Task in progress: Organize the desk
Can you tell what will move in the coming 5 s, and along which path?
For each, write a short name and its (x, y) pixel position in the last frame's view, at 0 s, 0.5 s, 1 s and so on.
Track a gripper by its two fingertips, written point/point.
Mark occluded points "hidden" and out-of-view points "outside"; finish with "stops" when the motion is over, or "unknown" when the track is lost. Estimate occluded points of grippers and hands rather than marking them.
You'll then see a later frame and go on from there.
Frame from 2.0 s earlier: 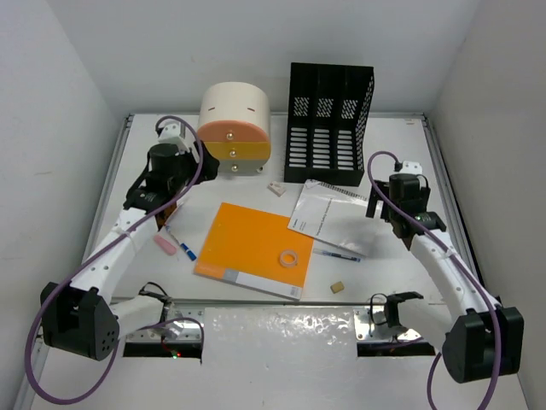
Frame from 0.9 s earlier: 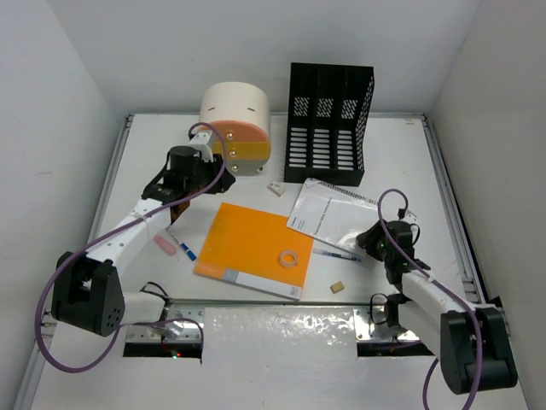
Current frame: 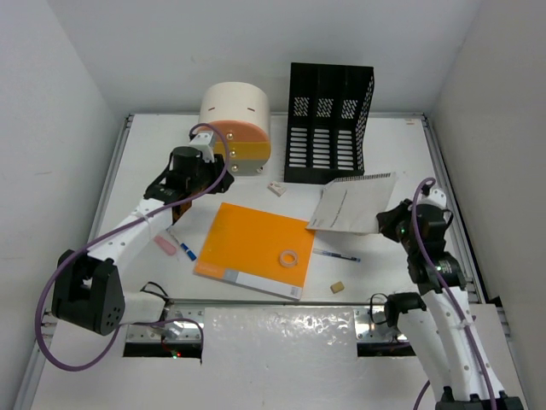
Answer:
white spiral notebook: (353, 203) (360, 171) (357, 137) (356, 128) (357, 114) (360, 108) (380, 108) (372, 106) (361, 122) stops
robot's left gripper: (220, 178)/(232, 179) (219, 178)/(230, 179) (219, 182)/(230, 182) (218, 185)/(229, 185) (216, 186)/(228, 186) (214, 186)/(226, 187) (214, 192)/(226, 192) (214, 194)/(226, 194) (215, 195)/(227, 195) (218, 187)/(231, 187) (193, 205)/(195, 204)
robot's right gripper: (379, 214)/(379, 215) (388, 173)/(388, 173) (385, 129)/(385, 129) (383, 108)/(383, 108) (376, 98)/(376, 98) (393, 90)/(394, 90) (413, 93)/(413, 93) (401, 90)/(401, 90) (382, 94)/(390, 94) (358, 101)/(384, 94) (304, 213)/(321, 213)

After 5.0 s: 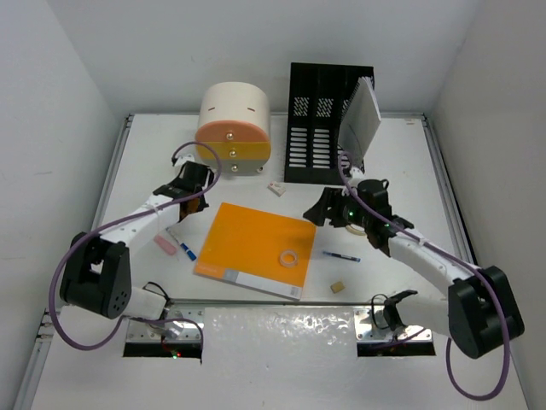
small clear tape roll: (288, 258) (288, 258) (289, 258) (292, 257) (306, 248) (325, 236) (338, 229) hidden hidden hidden (338, 229)
robot's left gripper: (193, 205)/(195, 204) (200, 218)/(202, 218) (204, 215)/(206, 214) (206, 216)/(208, 215) (205, 218)/(208, 218) (201, 220)/(204, 220) (200, 236)/(202, 236) (204, 235)/(206, 235) stops
robot's right gripper: (304, 214)/(321, 213) (270, 226)/(285, 221) (285, 251)/(298, 246) (298, 256)/(300, 255) (315, 225)/(315, 225) (328, 225)/(350, 221) (307, 242)/(330, 240) (293, 262)/(311, 265) (292, 261)/(302, 267) (301, 259)/(310, 266) (303, 260)/(306, 262)

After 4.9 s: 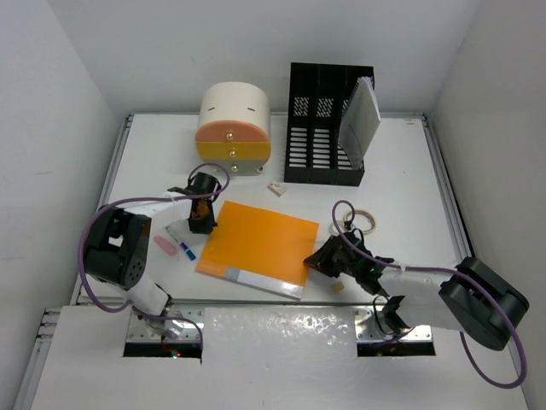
orange folder: (258, 249) (254, 244) (253, 243) (251, 239) (248, 235) (244, 228) (240, 219) (240, 219) (239, 217) (242, 218) (252, 220)
robot's left gripper: (208, 233)/(210, 233) (205, 232)/(208, 232) (204, 232)/(207, 232) (204, 232)/(207, 232) (216, 208)/(229, 210) (242, 221)/(253, 231) (264, 263)/(273, 277) (249, 250)/(262, 258) (254, 261)/(269, 269) (245, 255)/(261, 261) (250, 256)/(253, 257)
robot's right gripper: (304, 261)/(307, 263) (302, 253)/(304, 254) (298, 249)/(300, 250) (283, 240)/(283, 240) (276, 228)/(276, 228) (265, 218)/(265, 218) (261, 210)/(261, 210) stops

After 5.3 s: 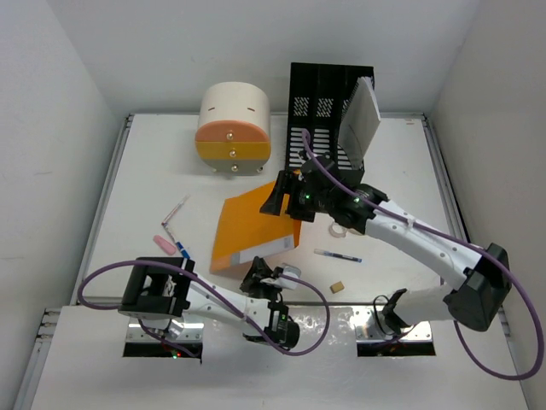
orange folder: (258, 221) (257, 222) (254, 221) (261, 206) (271, 187) (312, 143) (371, 113) (381, 103) (374, 98) (365, 99) (371, 109)
robot's left gripper: (254, 256)/(257, 256) (255, 256)/(257, 257) (256, 256)/(258, 256) (254, 244)/(278, 250) (241, 226)/(265, 230) (248, 231)/(257, 232) (229, 230)/(237, 230) (220, 221)/(228, 221) (211, 213)/(219, 213) (209, 210)/(217, 210) (212, 208)/(220, 208)
robot's right gripper: (262, 209)/(283, 213) (285, 206)/(311, 211) (269, 220)/(285, 224) (277, 212)/(277, 212) (284, 194)/(284, 194) (329, 144)/(330, 144) (383, 123)/(384, 123) (391, 110)/(392, 110) (377, 105)/(377, 105) (367, 101)/(367, 101) (382, 109)/(382, 110)

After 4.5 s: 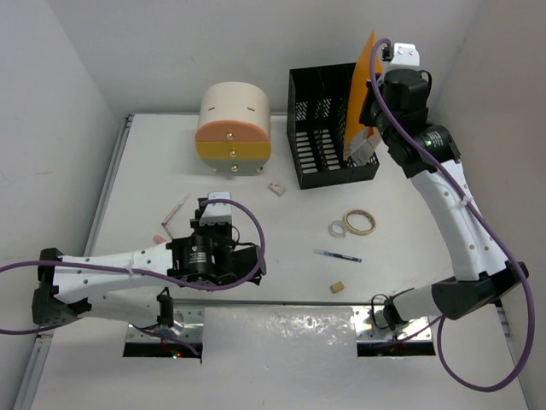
orange folder: (364, 100) (371, 109) (386, 118) (378, 103) (371, 100) (369, 106) (372, 108) stops
robot's left gripper: (209, 210)/(216, 210) (213, 208)/(220, 208) (214, 208)/(221, 208) (212, 207)/(220, 207) (212, 207)/(219, 207) (211, 207)/(219, 207) (214, 212)/(222, 212) (224, 207)/(234, 207) (197, 146)/(200, 146) (167, 131)/(170, 130) (183, 131)/(185, 131)
robot's right gripper: (366, 101)/(366, 101) (384, 110)/(384, 110) (394, 118)/(394, 118) (386, 99)/(386, 99) (380, 90)/(381, 90) (366, 91)/(385, 89) (397, 86)/(424, 87) (343, 158)/(363, 158) (276, 167)/(292, 165) (243, 152)/(257, 152) (245, 149)/(260, 148)

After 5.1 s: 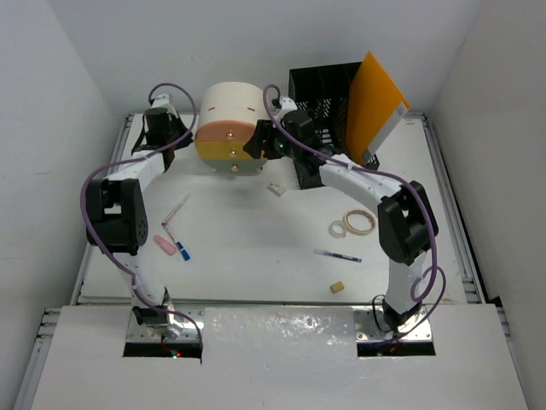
robot's left gripper: (189, 134)/(191, 133) (201, 150)/(203, 149) (200, 148)/(202, 147) (201, 148)/(203, 148) (202, 148)/(204, 148) (202, 149)/(204, 148) (201, 149)/(203, 148) stops
robot's right gripper: (245, 148)/(259, 146) (242, 143)/(257, 141) (238, 141)/(253, 141) (244, 141)/(259, 140) (247, 139)/(262, 138) (240, 129)/(251, 130) (237, 132)/(245, 133) (233, 132)/(240, 133) (231, 132)/(239, 133) (233, 131)/(241, 132) (235, 126)/(242, 126)

